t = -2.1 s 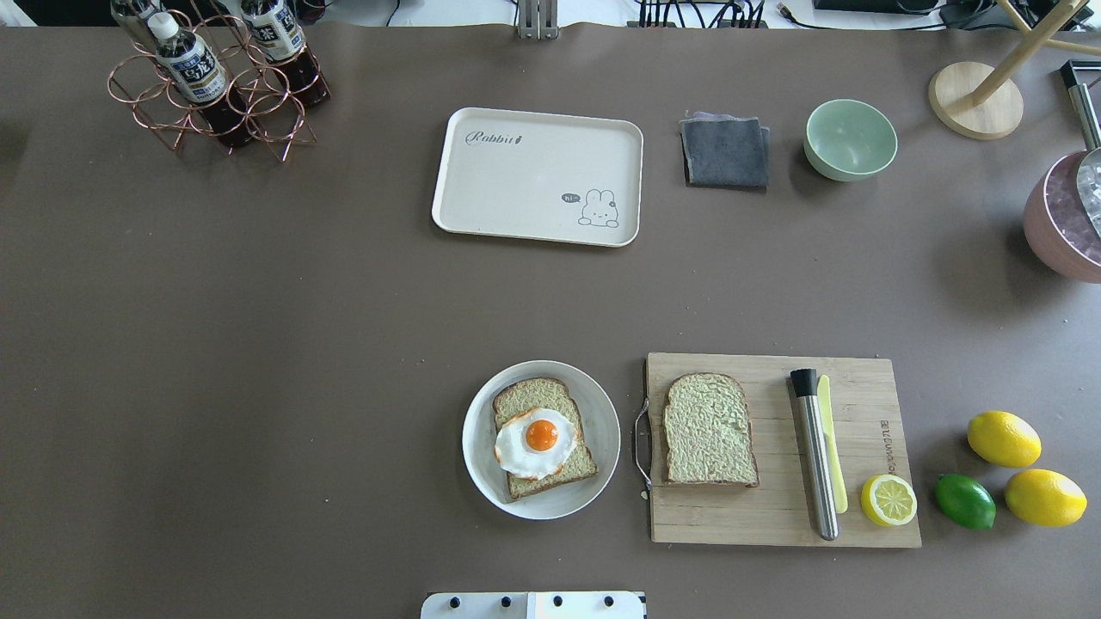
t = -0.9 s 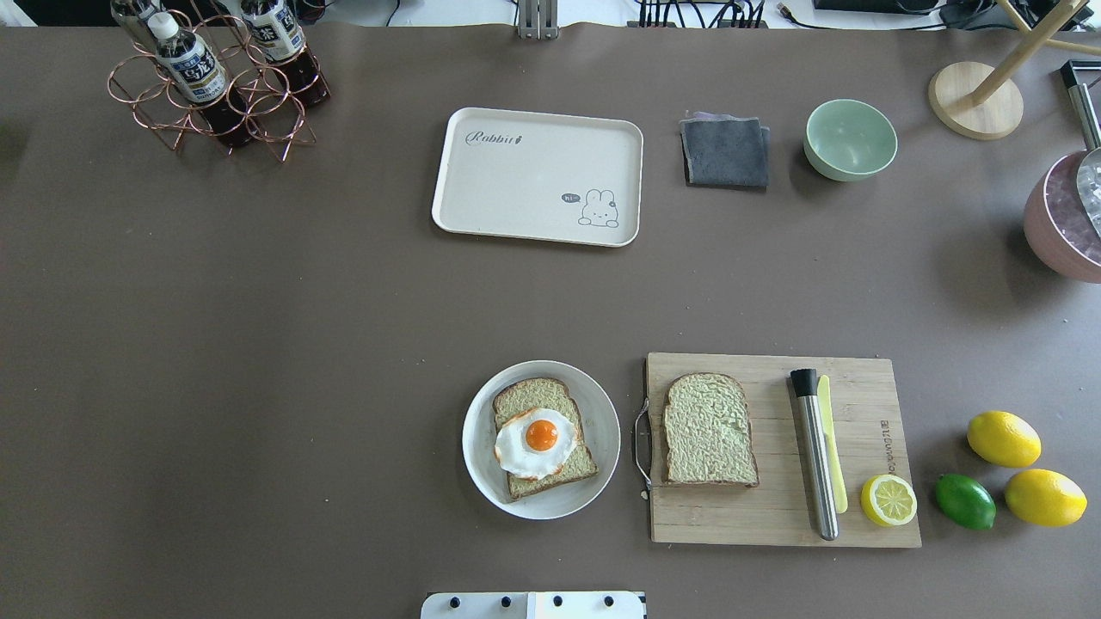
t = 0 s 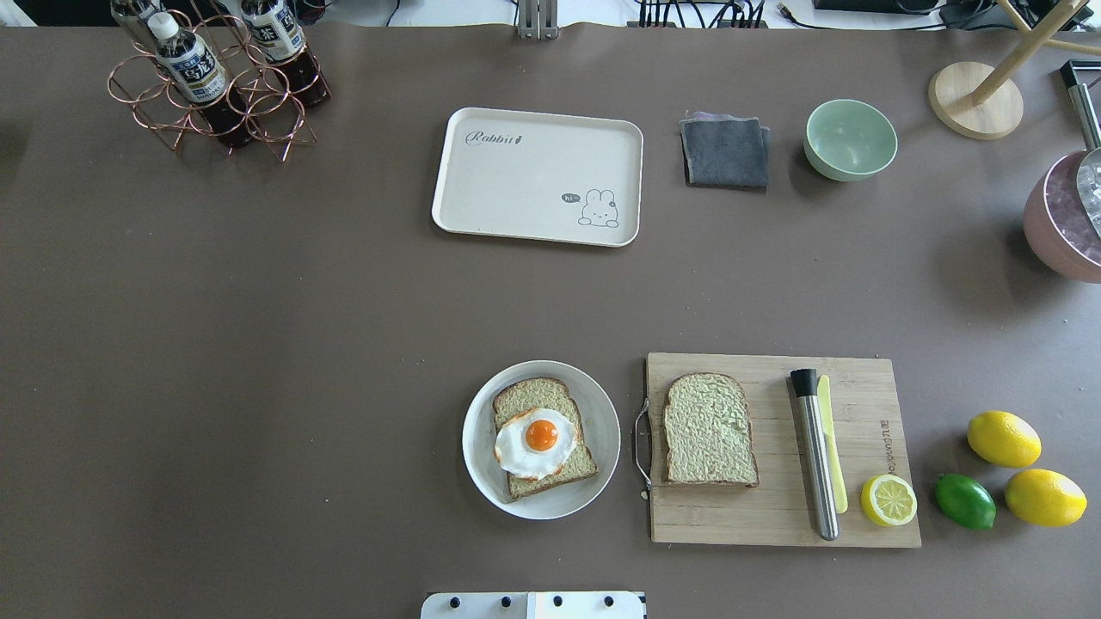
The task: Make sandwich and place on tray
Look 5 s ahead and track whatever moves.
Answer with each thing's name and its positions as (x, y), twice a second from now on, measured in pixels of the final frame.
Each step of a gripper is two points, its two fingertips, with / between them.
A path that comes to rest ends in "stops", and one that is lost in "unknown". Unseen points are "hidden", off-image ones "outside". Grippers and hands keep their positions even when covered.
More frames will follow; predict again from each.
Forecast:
robot's left gripper: outside outside outside (60, 188)/(115, 201) (200, 256)/(256, 257) (314, 312)/(372, 311) (340, 324)/(399, 323) stops
robot's right gripper: outside outside outside (979, 279)/(1038, 275) (829, 308)/(891, 320) (757, 354)/(819, 370) (741, 398)/(805, 411) (729, 447)/(792, 457) (735, 458)/(777, 464) (732, 465)/(773, 470) (742, 469)/(752, 470)

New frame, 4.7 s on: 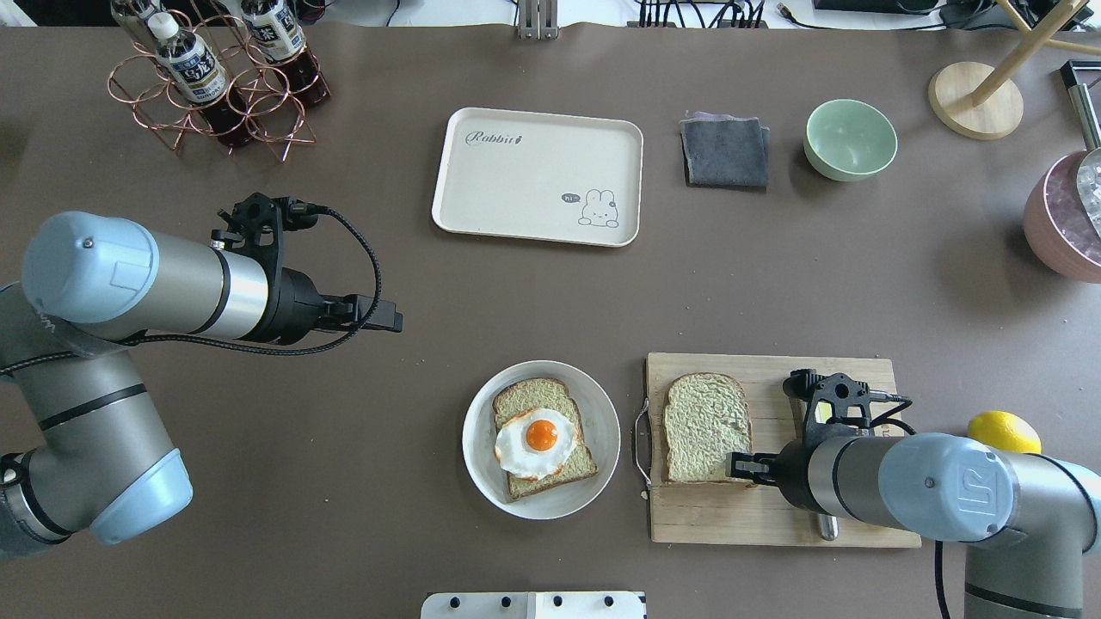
plain bread slice: (709, 430) (707, 428) (698, 415) (653, 419) (602, 426) (551, 434) (541, 432) stops
robot's right gripper: (731, 466)/(768, 471) (742, 468)/(750, 469) (738, 447)/(743, 448) (704, 436)/(707, 437) (633, 454)/(636, 454) (589, 458)/(591, 458) (586, 452)/(589, 451) (583, 446)/(586, 445) (586, 442)/(589, 441) (573, 443)/(599, 435) (591, 419)/(655, 411)

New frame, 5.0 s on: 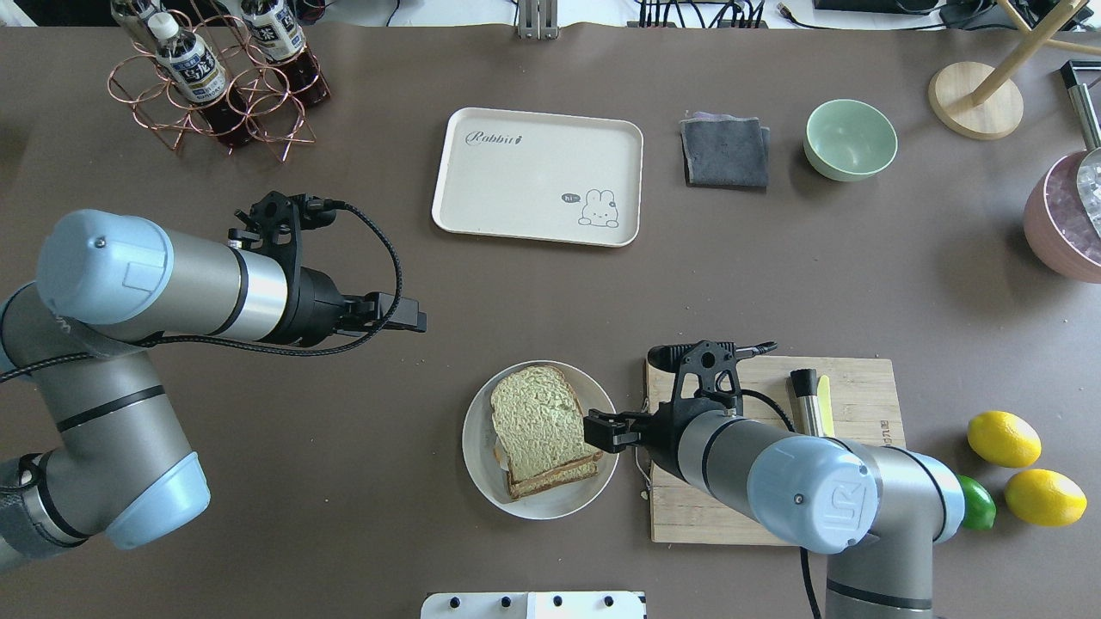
plain bread slice: (542, 425) (543, 425) (544, 425) (544, 425) (544, 425) (544, 425) (546, 421) (550, 414) (555, 407) (564, 330) (574, 232)
round white plate: (540, 438) (540, 438) (540, 438) (540, 438) (540, 438) (540, 438) (542, 435) (547, 429) (551, 423) (561, 347) (570, 250)
bread slice with egg: (544, 438) (544, 438) (544, 438) (544, 438) (544, 438) (544, 438) (546, 435) (550, 429) (555, 423) (564, 347) (573, 250)
fried egg: (535, 442) (535, 442) (535, 442) (535, 442) (535, 442) (535, 442) (537, 438) (542, 431) (546, 425) (556, 348) (565, 250)
robot's left gripper: (365, 327)/(424, 324) (387, 354)/(447, 348) (411, 401)/(472, 398) (423, 432)/(483, 430) (424, 434)/(481, 431) (442, 432)/(481, 430) (457, 432)/(481, 431) (465, 432)/(474, 432) (480, 422)/(481, 422) (481, 362)/(483, 362) (500, 241)/(502, 241)
robot's right gripper: (596, 415)/(660, 408) (719, 314)/(786, 319) (897, 229)/(970, 218) (1072, 213)/outside outside outside outside outside outside stops

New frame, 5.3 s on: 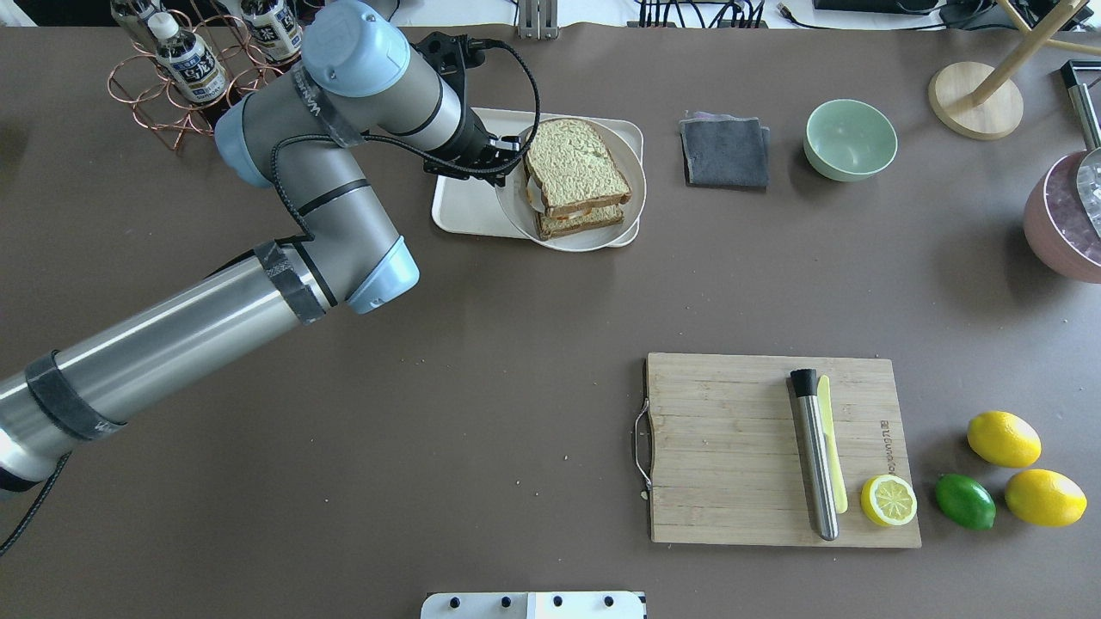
plain bread slice: (576, 167) (568, 163) (561, 160) (553, 157) stops
round white plate: (571, 184) (564, 181) (556, 177) (549, 174) stops
bread slice with egg: (575, 186) (567, 183) (560, 180) (553, 177) stops
fried egg: (568, 184) (560, 181) (553, 177) (546, 174) stops
robot's left gripper: (501, 181)/(503, 181) (492, 157)/(493, 157) (484, 157)/(486, 157) (472, 152)/(506, 153) (423, 157)/(479, 160) (299, 182)/(355, 187) (88, 172)/(144, 188) outside outside outside outside

